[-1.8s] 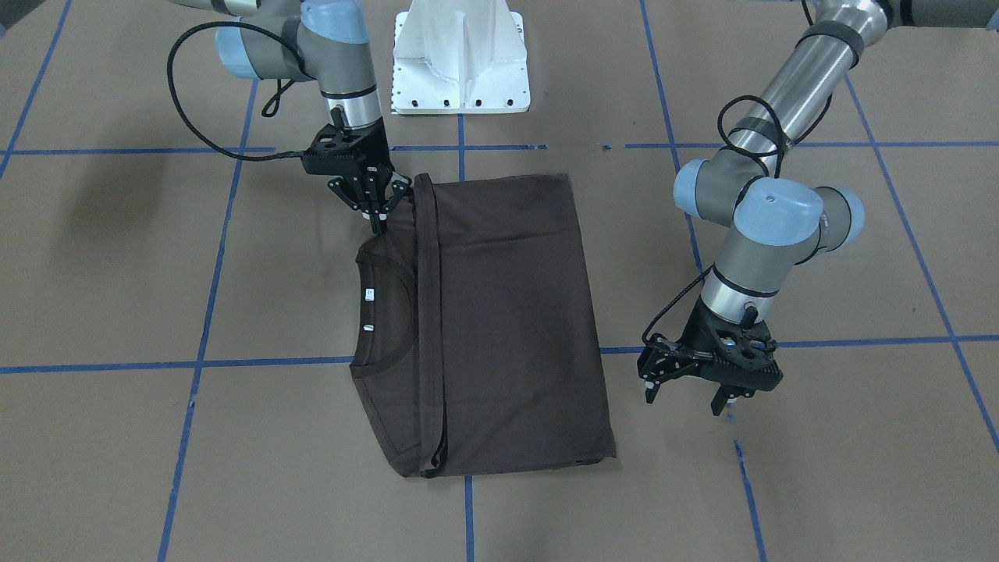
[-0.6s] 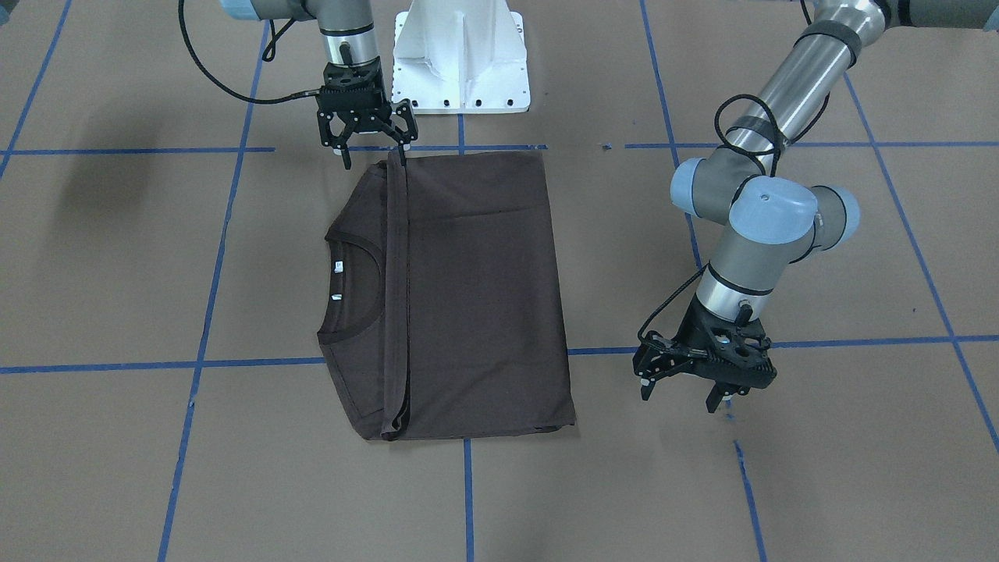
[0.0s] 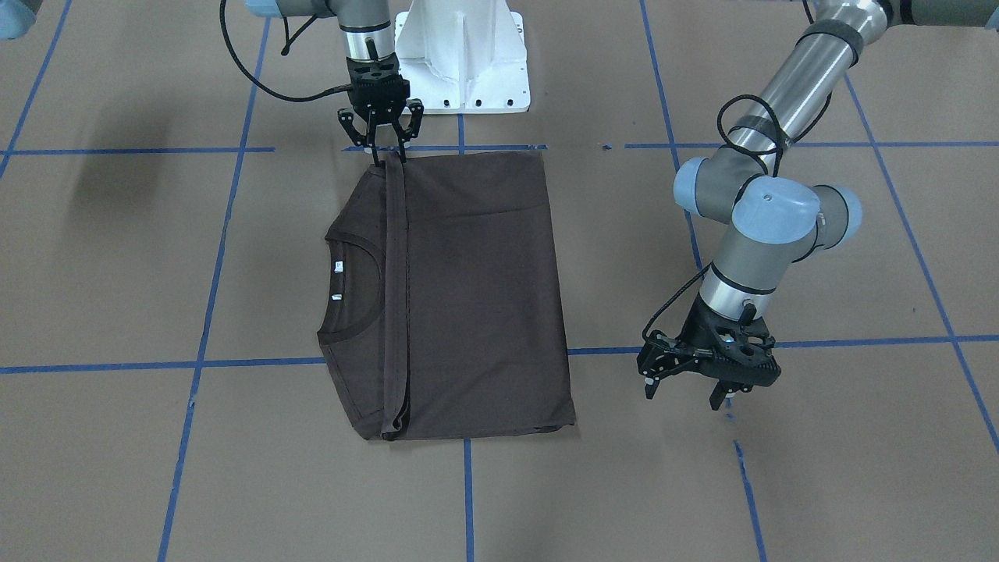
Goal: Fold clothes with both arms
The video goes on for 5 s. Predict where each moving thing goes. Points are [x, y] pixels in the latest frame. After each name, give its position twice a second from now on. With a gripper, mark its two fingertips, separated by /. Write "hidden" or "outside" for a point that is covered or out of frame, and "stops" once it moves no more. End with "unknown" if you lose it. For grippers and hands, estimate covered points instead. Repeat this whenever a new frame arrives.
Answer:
robot's left gripper: [709, 407]/[649, 396] [709, 406]/[650, 396] [708, 405]/[648, 395] [707, 405]/[648, 394] [707, 405]/[648, 394] [696, 398]/[638, 387] [623, 303]/[573, 293] [564, 196]/[525, 193] [532, 163]/[514, 164] [525, 157]/[510, 158] [523, 154]/[507, 155]
robot's right gripper: [404, 161]/[378, 165] [395, 162]/[392, 162] [391, 163]/[390, 163] [364, 167]/[363, 167] [358, 164]/[357, 164] [385, 151]/[354, 154] [391, 136]/[345, 146] [381, 141]/[337, 150] stops

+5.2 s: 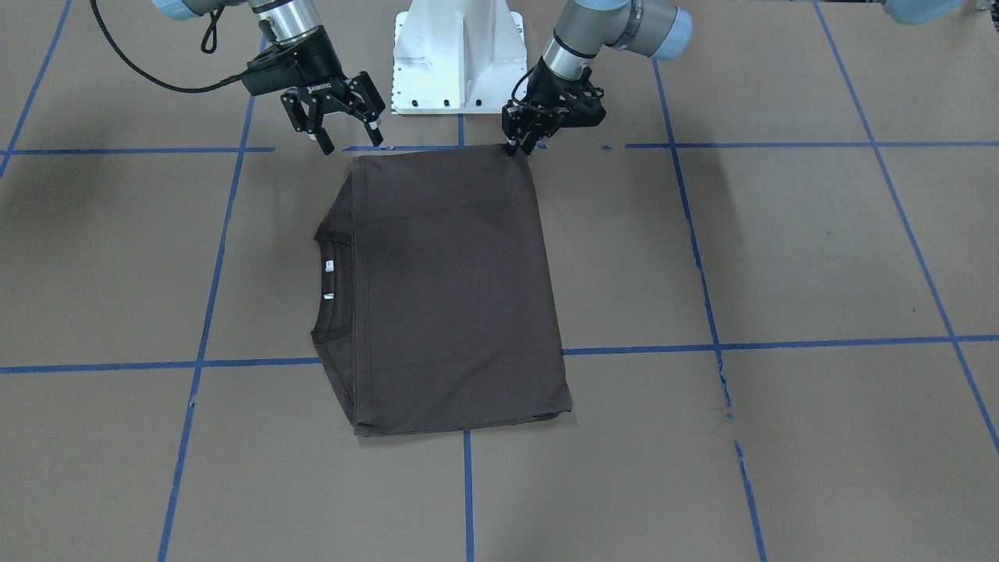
robot's left gripper: [523, 153]/[507, 154] [522, 150]/[504, 151] [515, 151]/[509, 151] [511, 150]/[510, 150] [509, 149]/[509, 149] [508, 148]/[508, 148] [507, 147]/[507, 147] [507, 148]/[506, 148] [506, 147]/[505, 147] [505, 146]/[505, 146] [503, 118]/[502, 118]
robot's right gripper: [378, 145]/[333, 153] [378, 145]/[333, 154] [377, 148]/[333, 155] [383, 157]/[345, 158] [381, 179]/[348, 172] [379, 180]/[347, 172] [377, 182]/[345, 173] [377, 183]/[345, 174] [371, 183]/[355, 178] [366, 179]/[364, 179] [373, 158]/[371, 158]

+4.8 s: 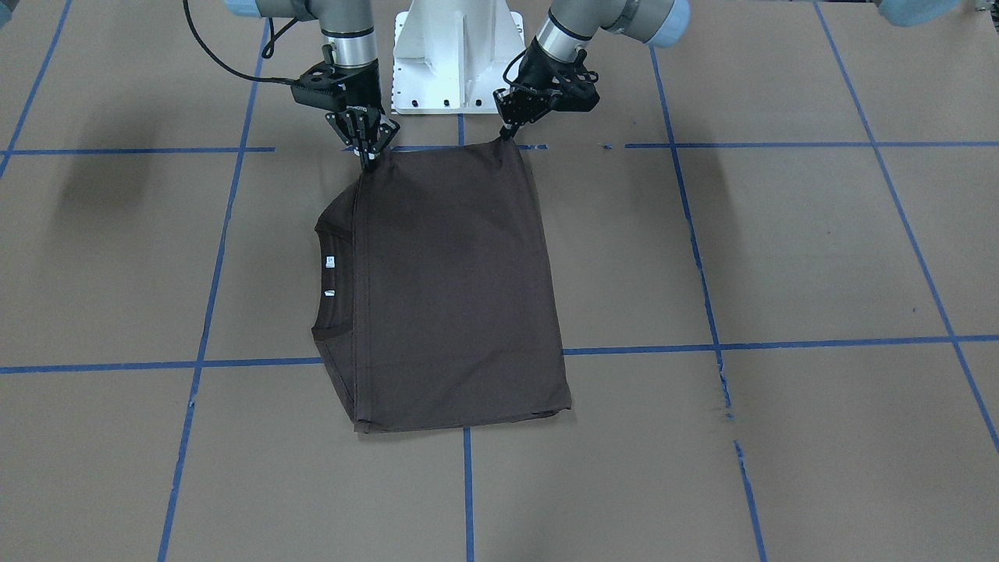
dark brown T-shirt: [445, 289] [450, 271] [455, 254] [460, 236] [460, 243] [460, 248] stops
robot's left gripper: [504, 139]/[503, 139] [512, 51]/[511, 50] [523, 57]/[522, 57] [544, 169]/[543, 169] [559, 243]/[558, 243] [565, 258]/[564, 258] [567, 262]/[564, 262] [598, 259]/[549, 257] stops
robot's right gripper: [371, 171]/[369, 170] [364, 106]/[362, 106] [369, 109]/[367, 108] [382, 189]/[380, 188] [392, 261]/[391, 260] [393, 278]/[391, 277] [390, 282]/[386, 281] [422, 267]/[378, 258] [448, 230]/[397, 227] [441, 231]/[389, 230] [425, 263]/[372, 259]

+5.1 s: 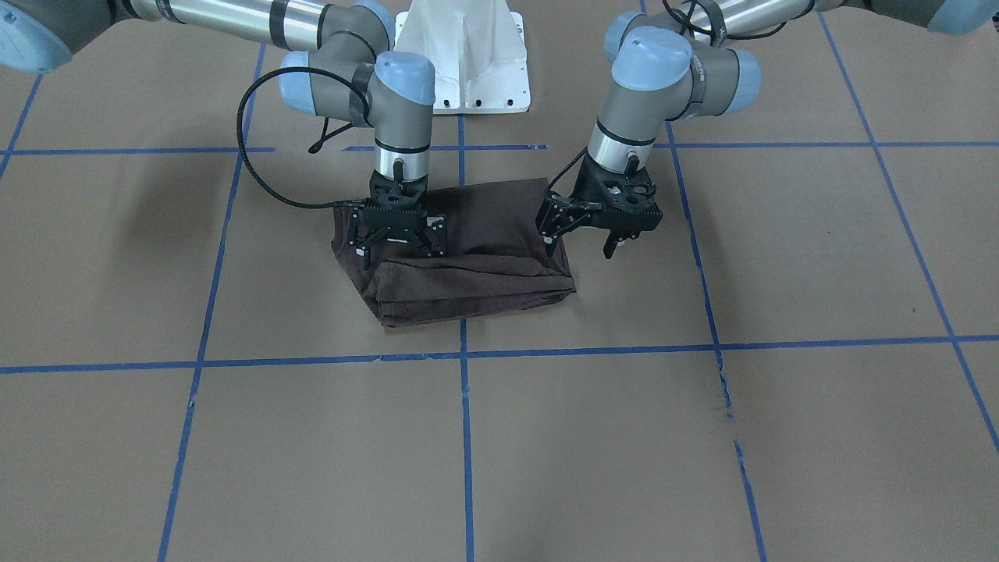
dark brown T-shirt: [457, 251] [457, 251] [457, 251] [457, 251] [457, 251] [457, 251] [464, 257] [476, 267] [485, 275] stops
robot's left gripper: [603, 257]/[550, 254] [601, 253]/[547, 249] [592, 255]/[539, 251] [568, 259]/[517, 257] [550, 250]/[502, 249] [538, 258]/[507, 259] [547, 279]/[524, 281] [577, 331]/[571, 331] [601, 354]/[590, 355] [633, 344]/[577, 341] [698, 311]/[638, 299]
robot's right gripper: [424, 274]/[371, 268] [413, 353]/[357, 343] [375, 391]/[314, 380] [368, 376]/[305, 368] [366, 375]/[303, 368] [363, 375]/[301, 368] [362, 375]/[300, 368] [362, 375]/[300, 367] [363, 373]/[301, 366] [350, 365]/[288, 360] [235, 359]/[163, 363]

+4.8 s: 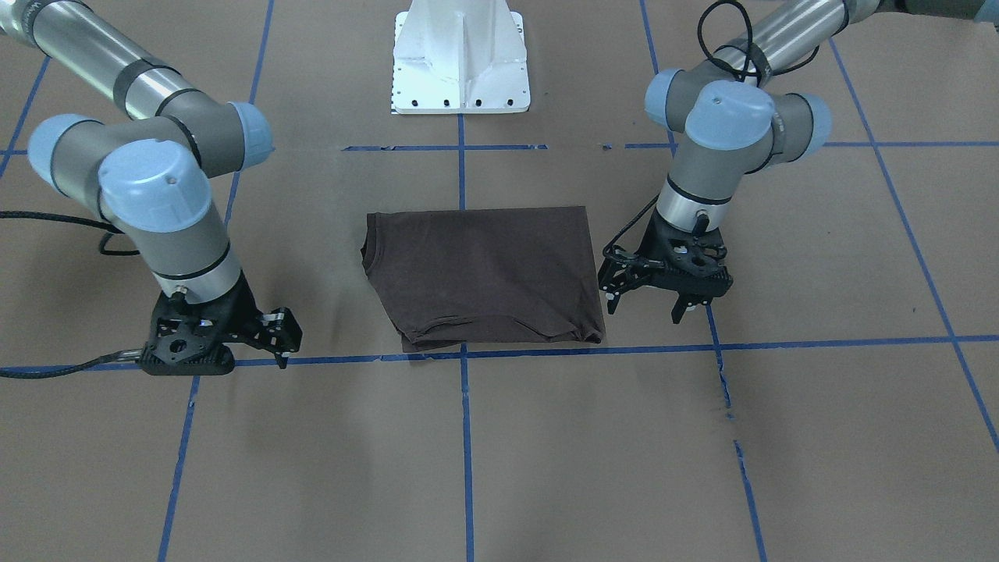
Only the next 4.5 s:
robot's left gripper: [667, 323]/[609, 314] [769, 289]/[706, 274] [936, 246]/[865, 225] outside/[975, 205] outside/[990, 176] outside outside stops
robot's right gripper: [288, 362]/[221, 362] [107, 338]/[27, 350] outside outside outside stops

